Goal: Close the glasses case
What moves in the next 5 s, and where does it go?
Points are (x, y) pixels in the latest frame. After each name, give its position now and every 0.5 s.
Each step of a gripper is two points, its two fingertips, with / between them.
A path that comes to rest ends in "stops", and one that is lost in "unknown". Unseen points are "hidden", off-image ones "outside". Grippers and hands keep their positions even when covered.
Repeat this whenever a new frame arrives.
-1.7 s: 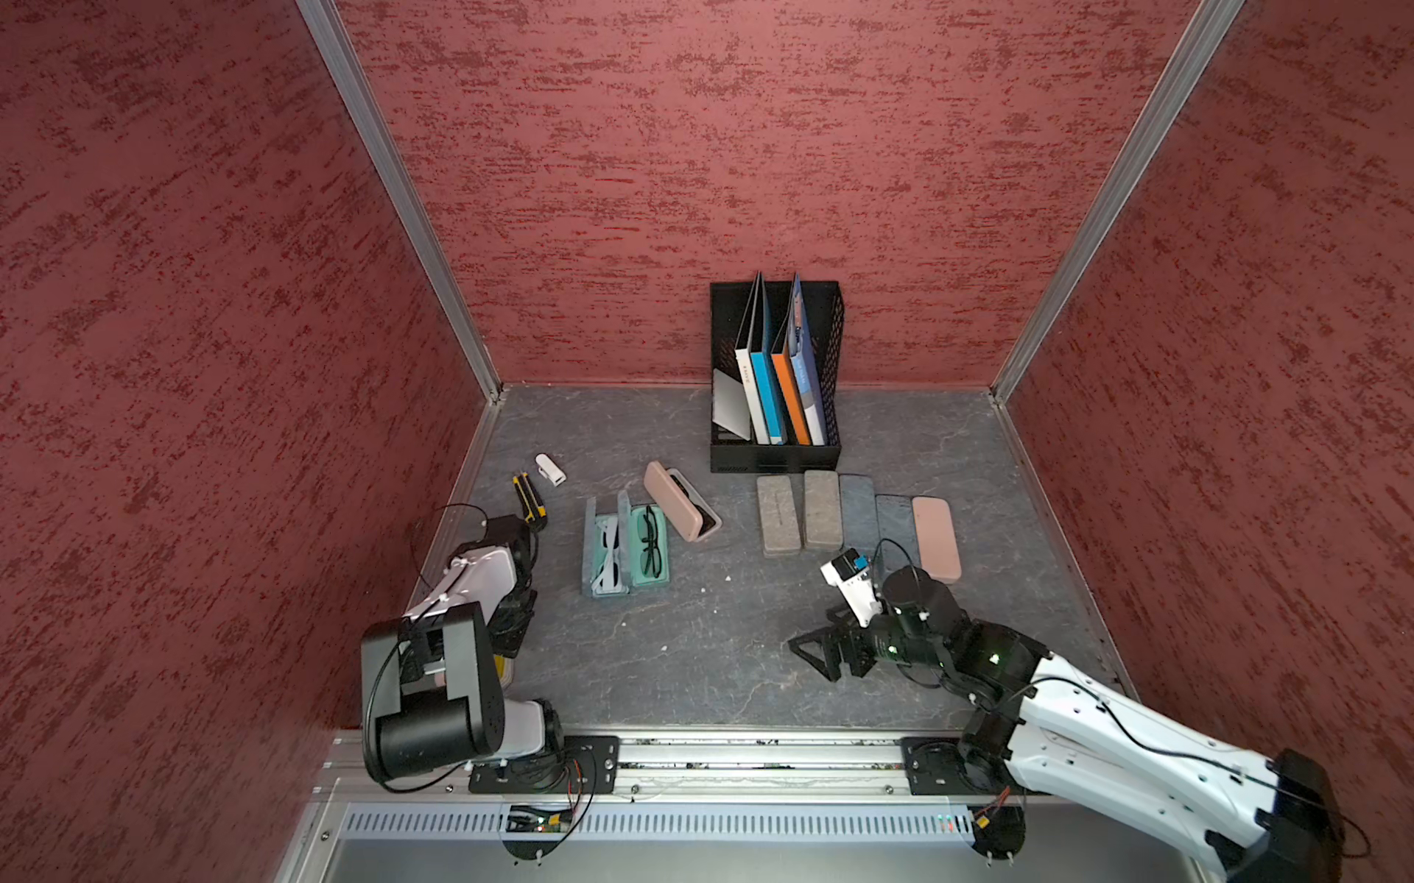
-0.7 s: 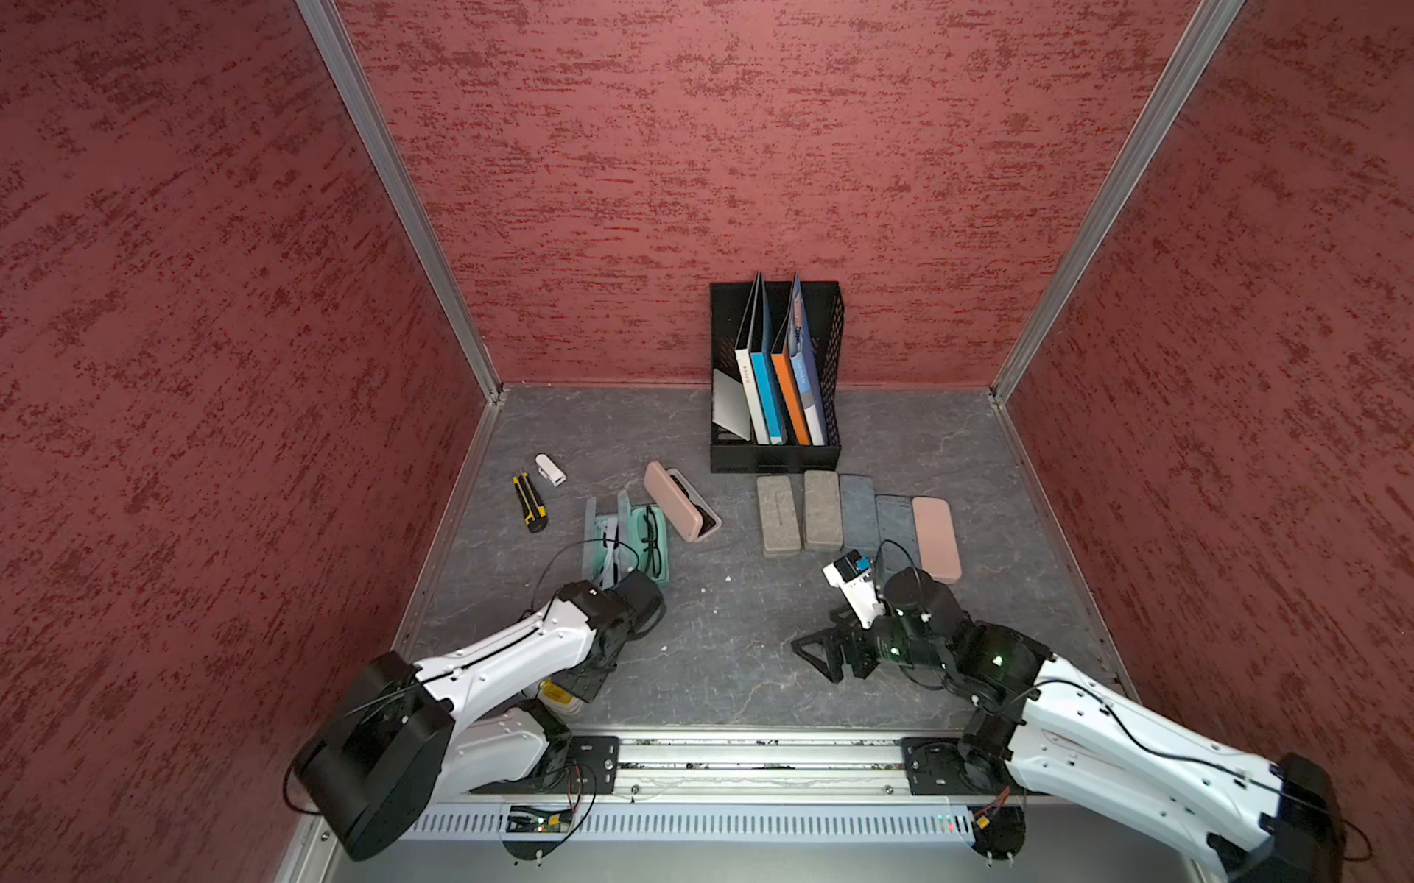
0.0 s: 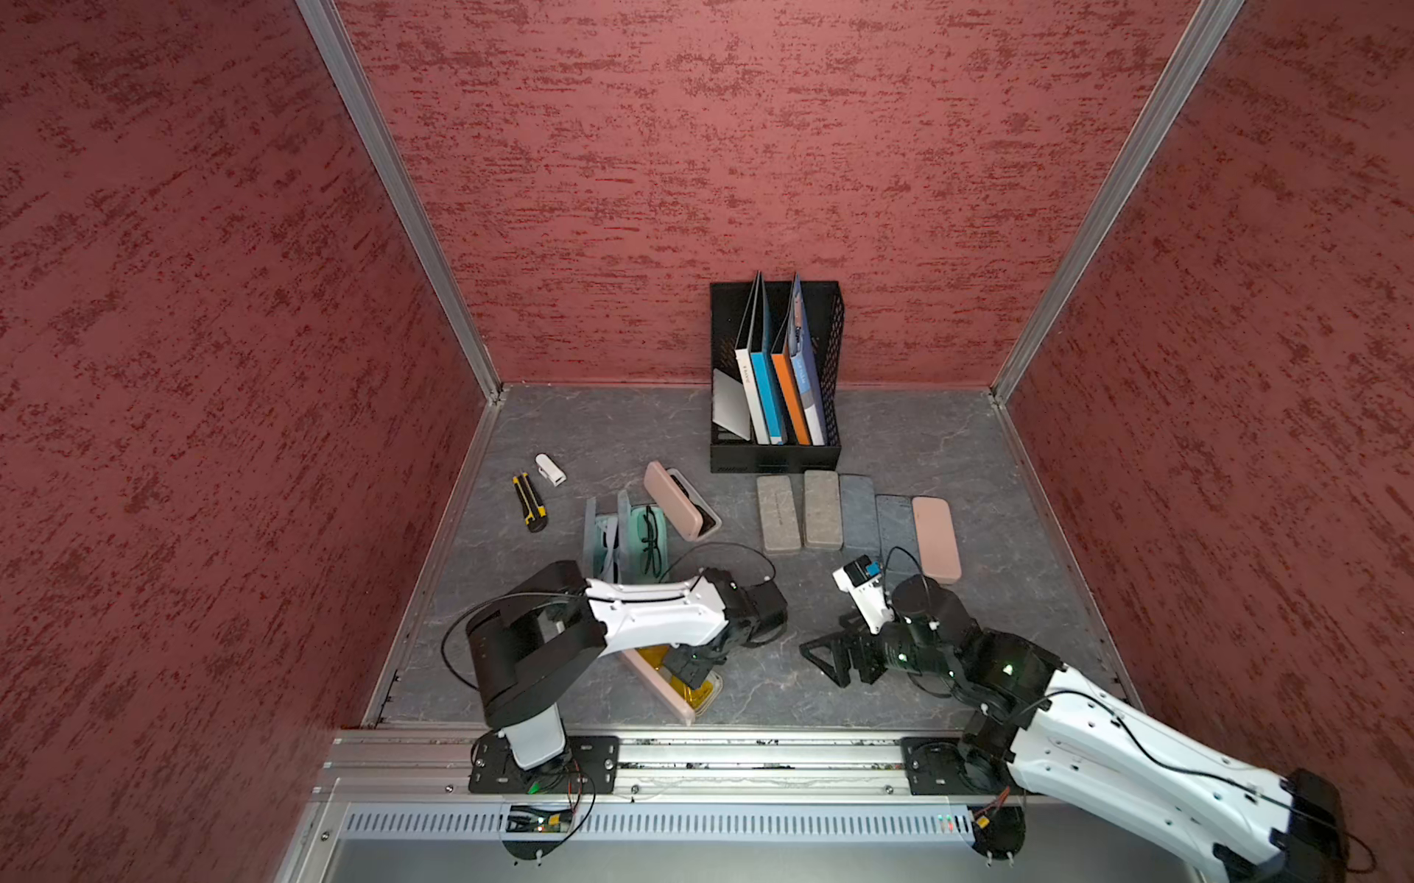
pink case with yellow glasses: (669, 675) (730, 646) (747, 638) (740, 633) (738, 631) (738, 631) (738, 631) (741, 631) (750, 628) stops
robot's left gripper: (686, 659)/(687, 658) (753, 625)/(753, 625) (754, 617)/(775, 601) (679, 645)/(740, 615) (656, 666)/(687, 659) (680, 666)/(684, 665) (698, 660)/(703, 659) (707, 645)/(713, 644) (718, 630)/(727, 629) (700, 623)/(723, 619) (701, 616)/(725, 610)
robot's right gripper: (803, 650)/(838, 623) (822, 644)/(861, 625) (831, 646)/(872, 635) (801, 645)/(842, 637) (796, 604)/(825, 603) (806, 606)/(808, 606) (798, 600)/(799, 600) (791, 623)/(792, 623) (788, 654)/(788, 654) (799, 643)/(803, 642) (796, 639)/(802, 638)

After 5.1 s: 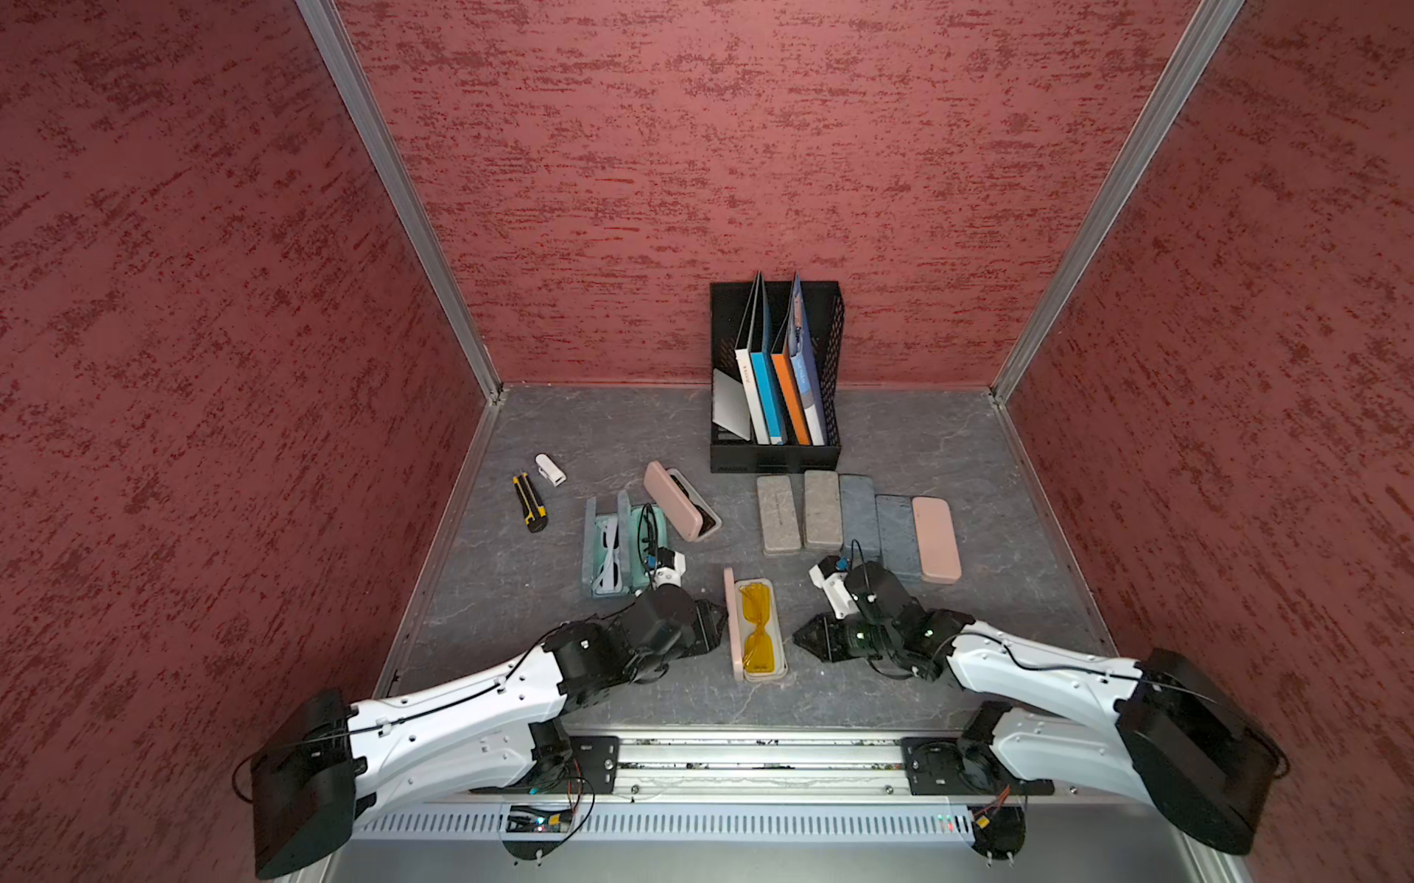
pink case with yellow glasses: (753, 627) (753, 627) (753, 627) (759, 628) (771, 631) (775, 631) (772, 631) (771, 629) (807, 612) (827, 608) (842, 607)
robot's left gripper: (702, 617)/(726, 612) (714, 620)/(728, 618) (720, 617)/(732, 616) (735, 614)/(739, 614) (772, 614)/(773, 614) (761, 620)/(773, 620) (666, 604)/(709, 597) (630, 620)/(687, 623) stops
robot's right gripper: (795, 637)/(801, 636) (791, 634)/(797, 633) (791, 637)/(797, 636) (792, 638)/(797, 637) (793, 641)/(795, 641) (816, 611)/(832, 610) (767, 647)/(797, 632) (752, 643)/(784, 621) (785, 617)/(816, 605) (825, 607)/(856, 605) (824, 601)/(857, 602)

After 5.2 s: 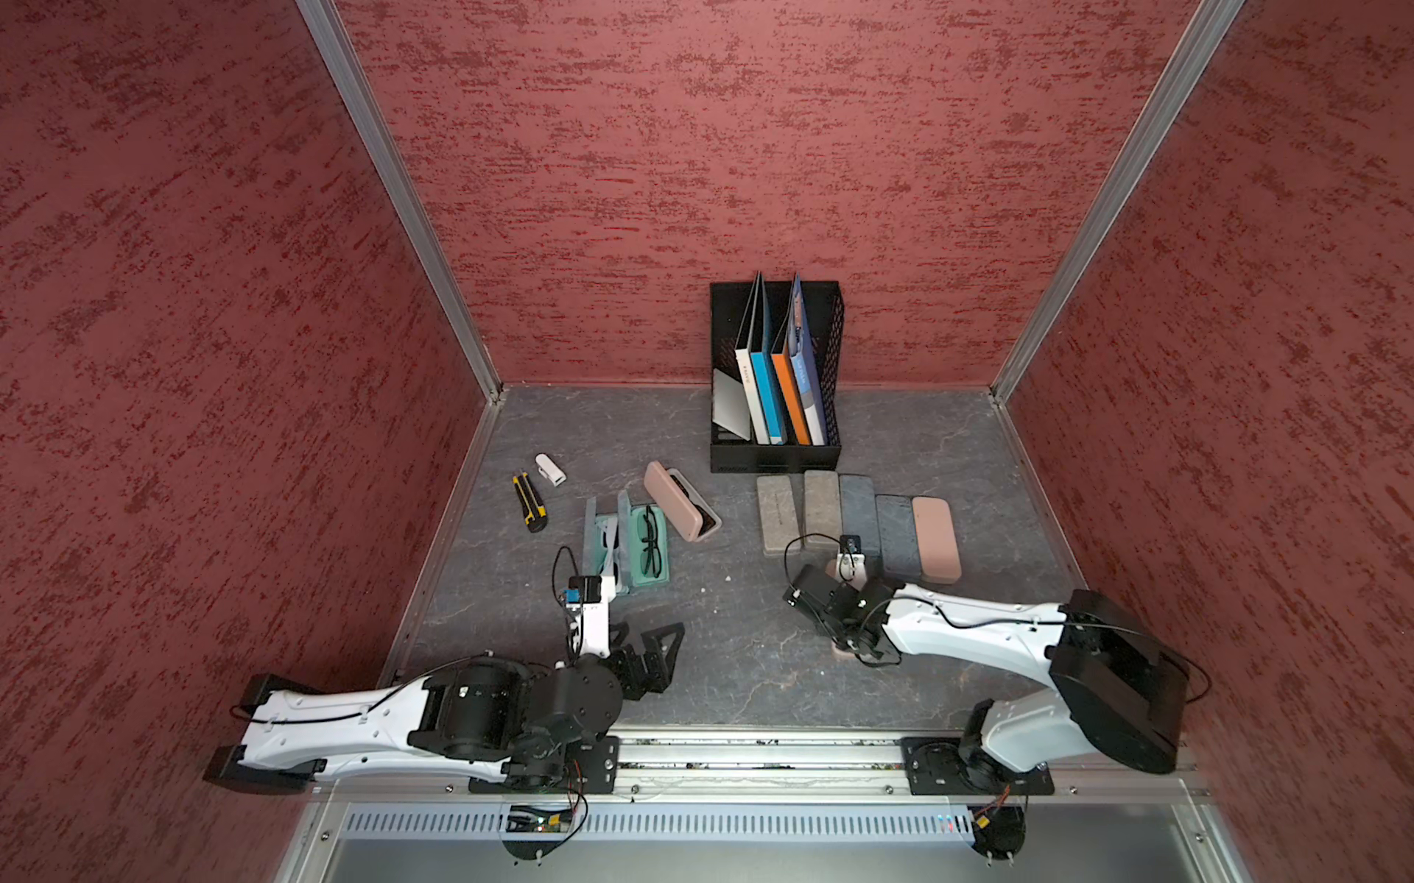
pink case with yellow glasses: (846, 607) (877, 614) stops
pink case with dark sunglasses: (683, 501) (683, 501) (683, 501) (683, 501) (683, 501) (683, 501) (683, 501) (682, 500) (686, 501) (722, 527) (754, 564)
robot's left gripper: (630, 627)/(683, 630) (637, 627)/(690, 632) (623, 615)/(678, 603) (623, 607)/(672, 587) (624, 605)/(672, 587) (622, 604)/(672, 589) (615, 603)/(667, 588) (611, 605)/(664, 591) (611, 605)/(663, 591) (612, 605)/(664, 592) (625, 605)/(677, 594)
robot's right gripper: (833, 602)/(869, 604) (859, 609)/(898, 609) (768, 582)/(815, 575) (690, 510)/(722, 502) (678, 511)/(703, 502) (690, 529)/(703, 524) (692, 528)/(703, 525) (685, 514)/(693, 511) (690, 527)/(693, 526) (717, 553)/(719, 553) (743, 601)/(743, 601)

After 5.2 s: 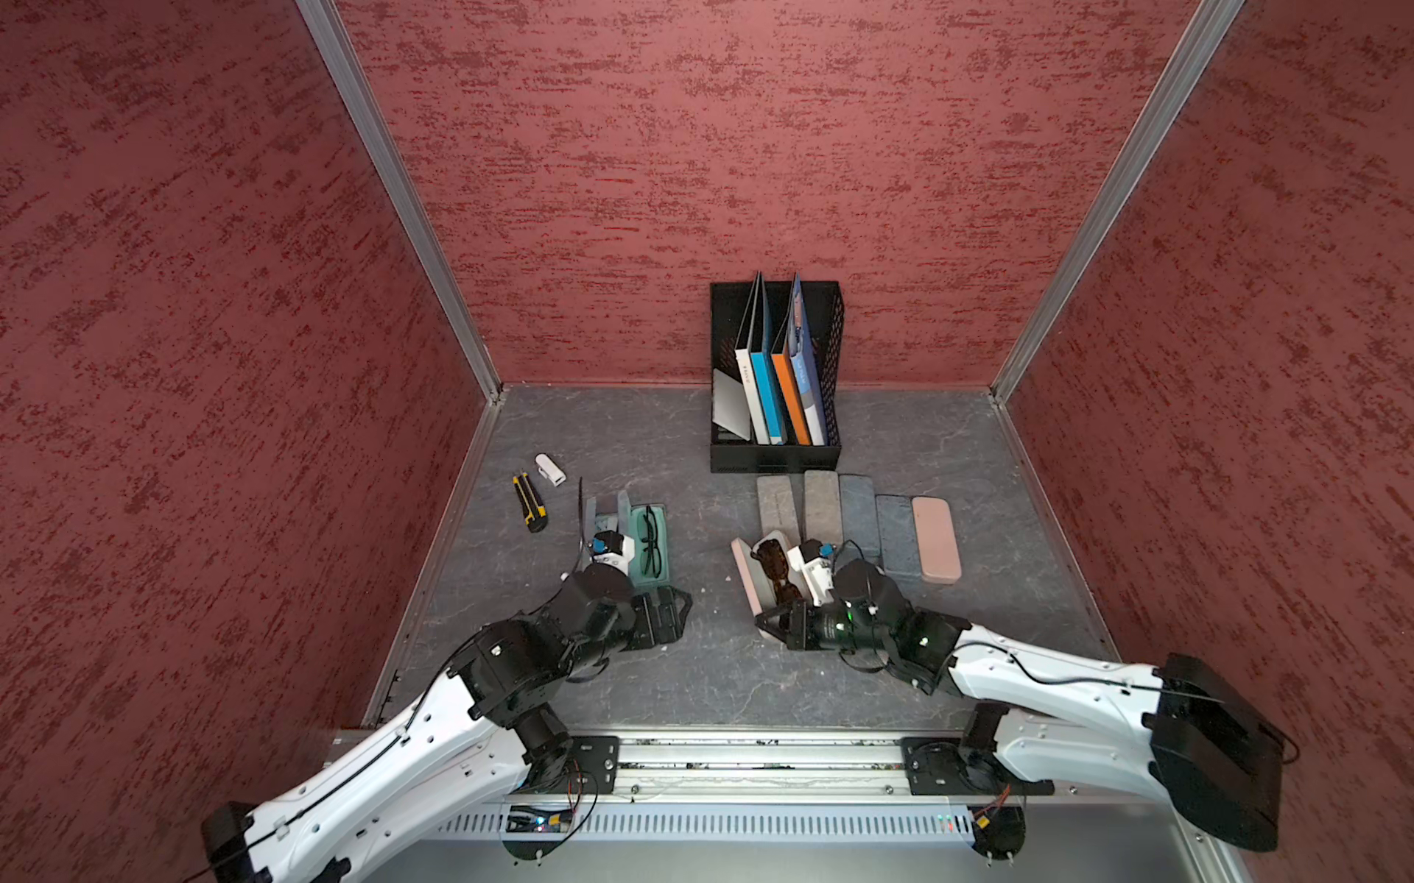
pink case with dark sunglasses: (767, 581) (771, 600) (776, 619) stops
robot's left gripper: (637, 607)/(690, 600) (672, 617)/(728, 618) (690, 624)/(745, 627) (701, 623)/(756, 626) (708, 606)/(752, 604) (720, 607)/(761, 607) (738, 603)/(781, 607) (730, 613)/(779, 619) (719, 610)/(770, 615) (717, 611)/(766, 613) (729, 612)/(769, 615)
robot's right gripper: (757, 620)/(758, 620) (769, 648)/(770, 648) (774, 648)/(783, 649) (804, 648)/(818, 649) (816, 651)/(823, 652) (806, 645)/(811, 646) (799, 637)/(801, 638) stops

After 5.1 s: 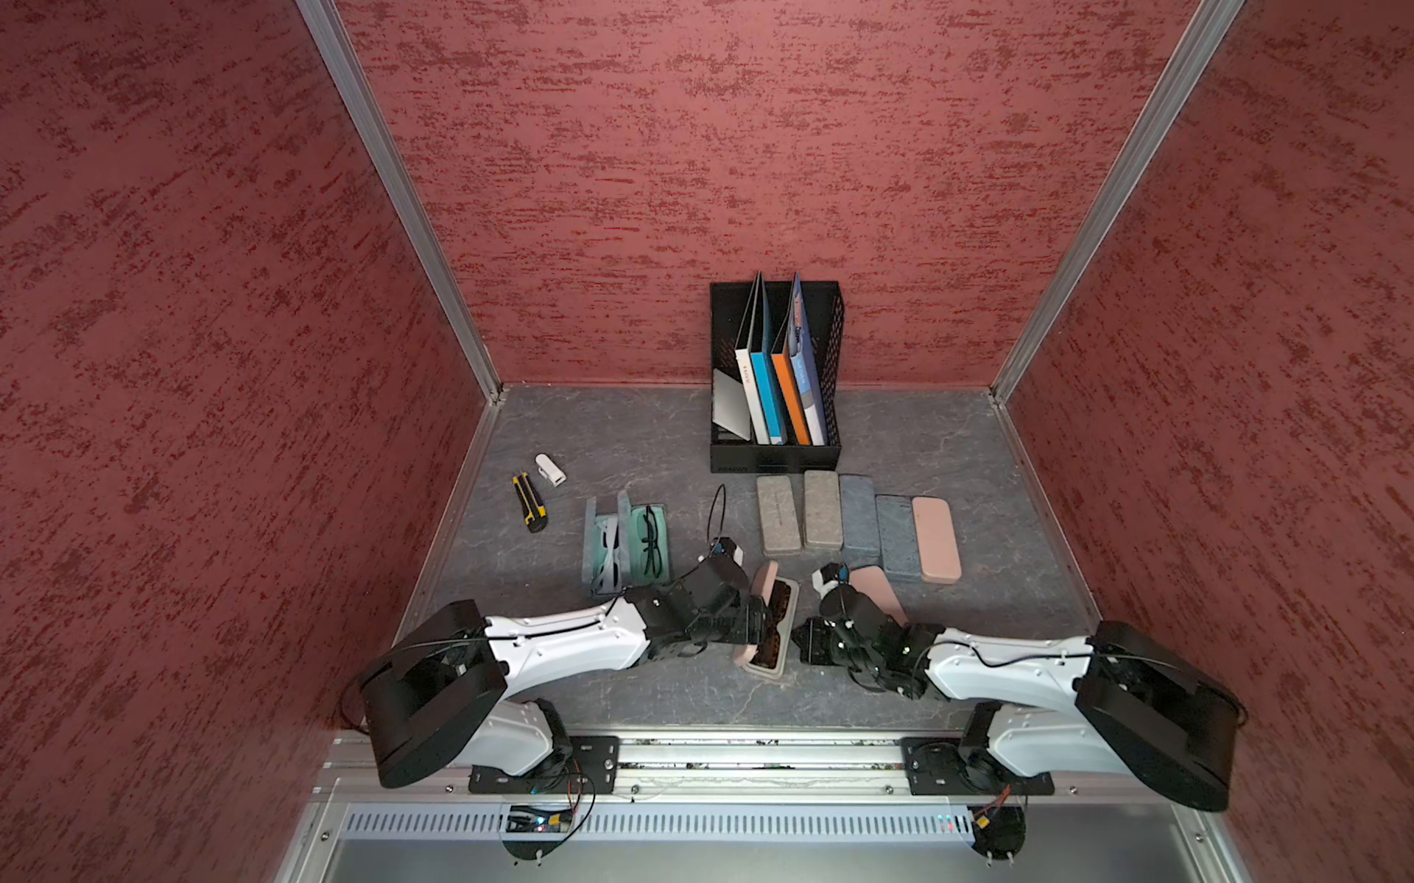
pink case with dark sunglasses: (769, 623) (767, 623) (767, 623) (767, 623) (760, 623) (760, 623) (760, 623) (760, 623) (760, 623) (800, 624) (833, 626)
robot's left gripper: (731, 614)/(770, 617) (741, 617)/(773, 620) (743, 618)/(775, 621) (746, 620)/(776, 623) (741, 602)/(780, 604) (736, 615)/(754, 615) (760, 610)/(762, 610) (761, 620)/(769, 620) (726, 621)/(759, 619) (783, 616)/(811, 618) (813, 612)/(838, 612)
robot's right gripper: (795, 634)/(796, 634) (793, 633)/(794, 633) (793, 633)/(794, 633) (792, 633)/(793, 633) (790, 630)/(791, 630) (787, 628)/(788, 629) (785, 628)/(787, 628) (802, 629)/(806, 629) (848, 606)/(870, 610) (860, 614)/(882, 619) (862, 616)/(883, 622)

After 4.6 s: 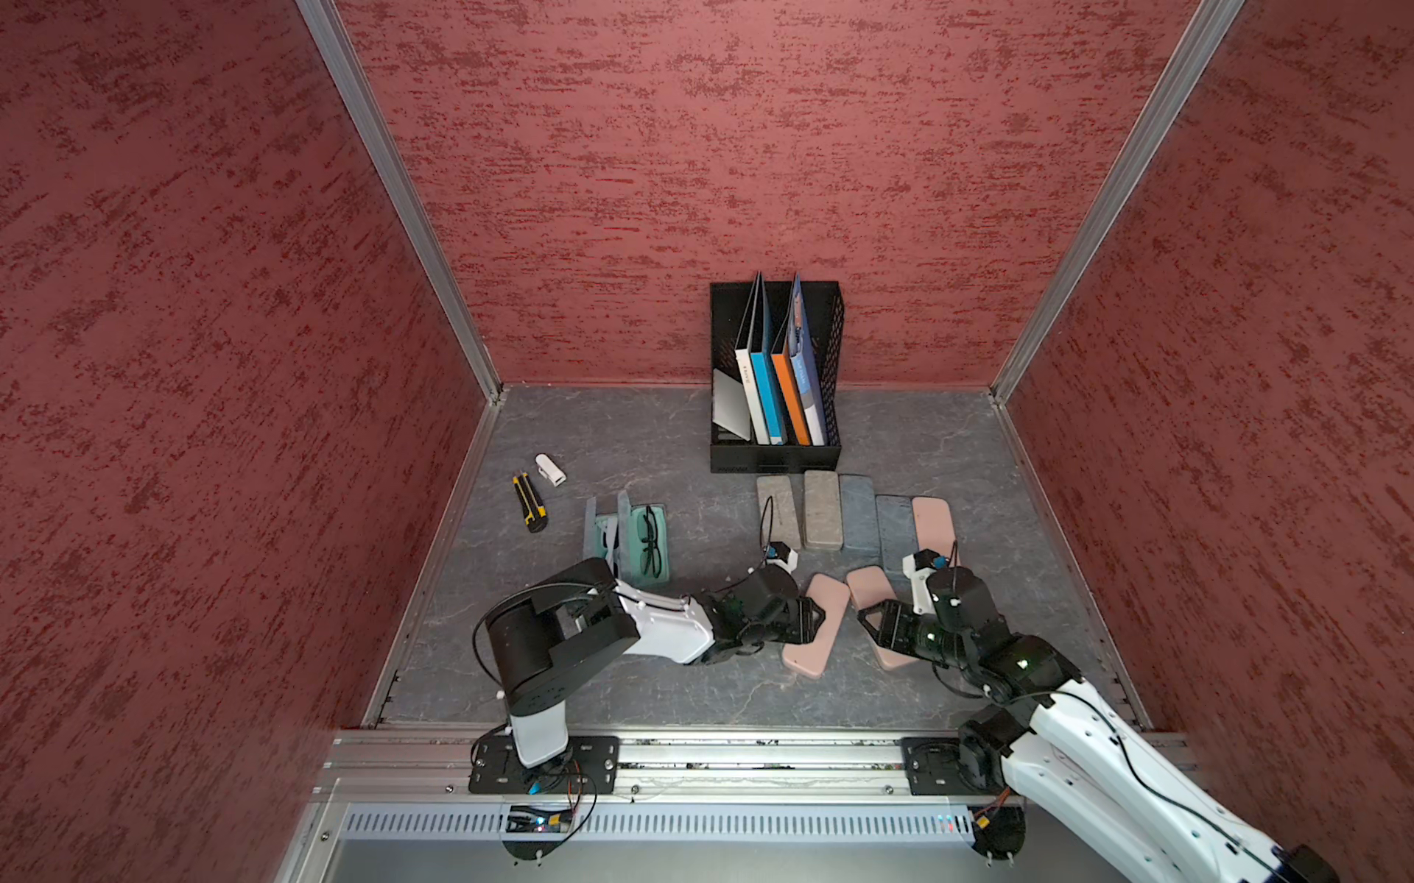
pink case with dark sunglasses: (815, 625) (840, 627) (848, 626) stops
blue-gray glasses case: (897, 536) (906, 536) (909, 537) (912, 539) (912, 539) (912, 539) (911, 533) (905, 517) (901, 512) (900, 512) (881, 508)
robot's left gripper: (797, 615)/(824, 617) (820, 611)/(846, 611) (826, 609)/(852, 607) (819, 610)/(849, 606) (771, 593)/(823, 606) (726, 645)/(775, 687) (699, 677)/(752, 728) (649, 680)/(711, 717) (624, 691)/(687, 720) (616, 689)/(676, 724) (614, 685)/(673, 721)
robot's right gripper: (861, 615)/(883, 621) (862, 617)/(884, 623) (863, 620)/(884, 626) (863, 625)/(884, 631) (876, 612)/(900, 619) (941, 584)/(958, 600) (926, 591)/(941, 605) (914, 554)/(926, 565) (963, 510)/(977, 525) (988, 542)/(990, 546) (944, 536)/(947, 540)

